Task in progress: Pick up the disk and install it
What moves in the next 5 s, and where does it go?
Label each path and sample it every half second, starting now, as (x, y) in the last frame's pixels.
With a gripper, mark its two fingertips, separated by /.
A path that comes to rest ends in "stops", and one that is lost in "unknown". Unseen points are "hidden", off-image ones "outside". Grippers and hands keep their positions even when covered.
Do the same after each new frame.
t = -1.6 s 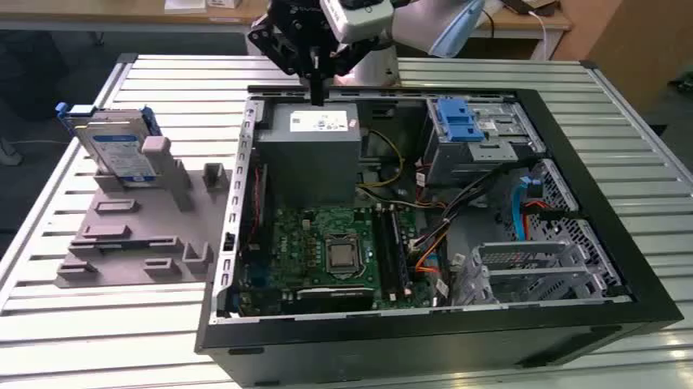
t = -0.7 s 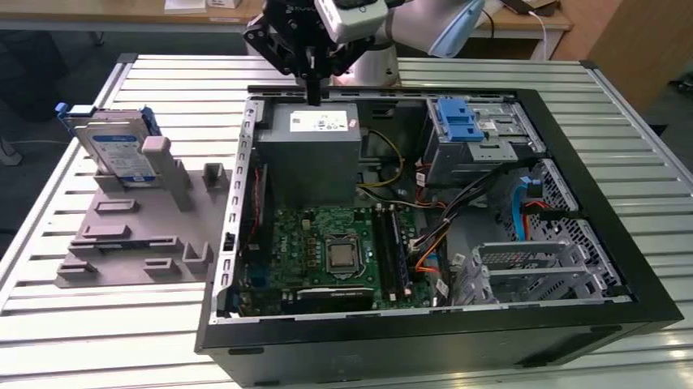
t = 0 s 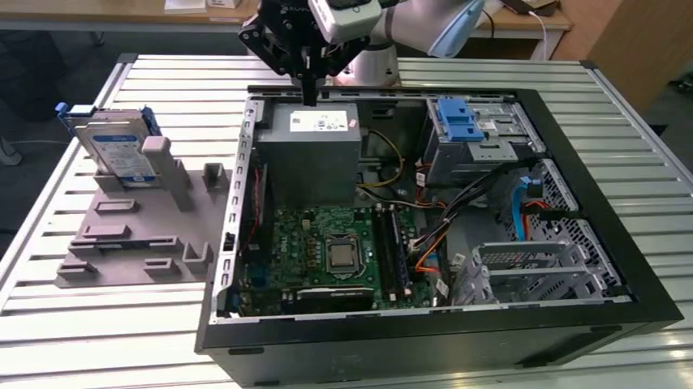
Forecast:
gripper: (314, 102)/(313, 102) (312, 103)/(312, 103) (311, 103)/(310, 103) (305, 102)/(304, 102) (294, 97)/(293, 97) (277, 97)/(276, 97) (269, 97)/(268, 96) (266, 97)/(266, 97) (257, 96)/(256, 96) (252, 97)/(252, 97) (250, 97)/(250, 97)

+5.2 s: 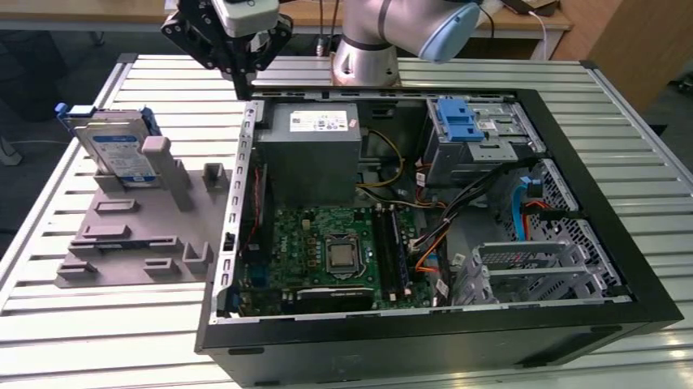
gripper: (250, 97)/(249, 97) (248, 97)/(247, 97) (245, 97)/(245, 97) (242, 98)/(242, 98) (239, 98)/(239, 98) (236, 98)/(236, 98) (232, 98)/(232, 98) (224, 98)/(224, 98) (213, 95)/(212, 95) (201, 93)/(201, 93) (191, 92)/(190, 92)

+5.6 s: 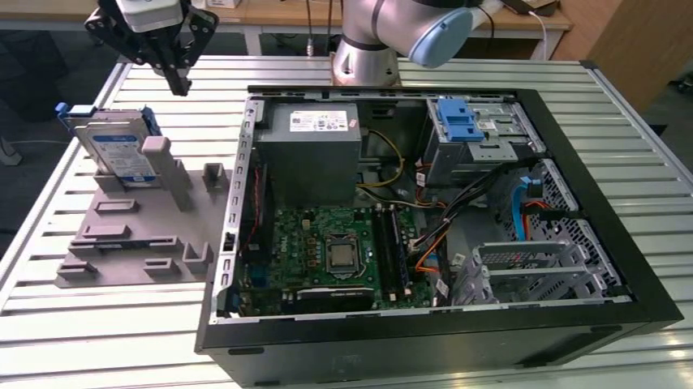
gripper: (186, 92)/(186, 92) (185, 92)/(185, 92) (177, 92)/(177, 92) (165, 92)/(165, 92) (154, 93)/(154, 93) (144, 94)/(144, 94) (133, 94)/(133, 94) (125, 92)/(124, 92) (124, 91)/(124, 91) (120, 91)/(120, 91) (112, 90)/(112, 90)

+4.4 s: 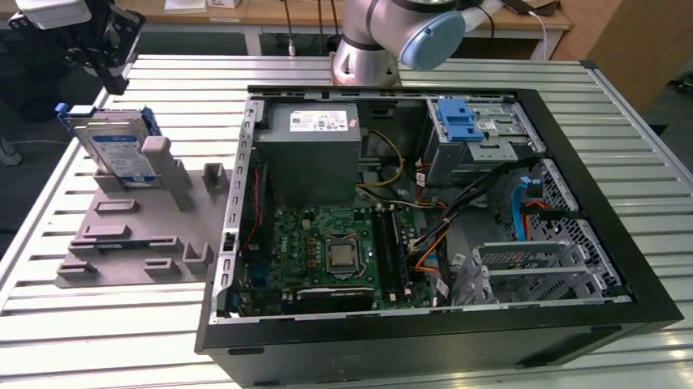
gripper: (122, 91)/(122, 91) (114, 90)/(113, 90) (107, 90)/(106, 90) (102, 89)/(101, 89) (93, 89)/(93, 88) (84, 89)/(83, 88) (76, 89)/(76, 89) stops

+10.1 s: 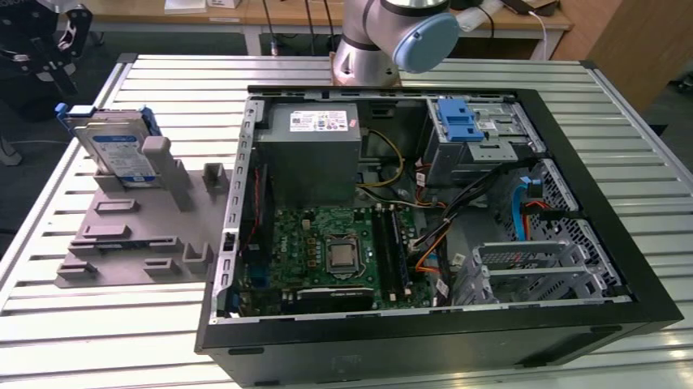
gripper: (74, 92)/(73, 92) (74, 93)/(73, 93) (73, 93)/(73, 93) (73, 93)/(73, 94) (73, 94)/(73, 94) (72, 94)/(71, 94) (71, 94)/(71, 95) (77, 91)/(65, 98) (81, 88)/(60, 102) stops

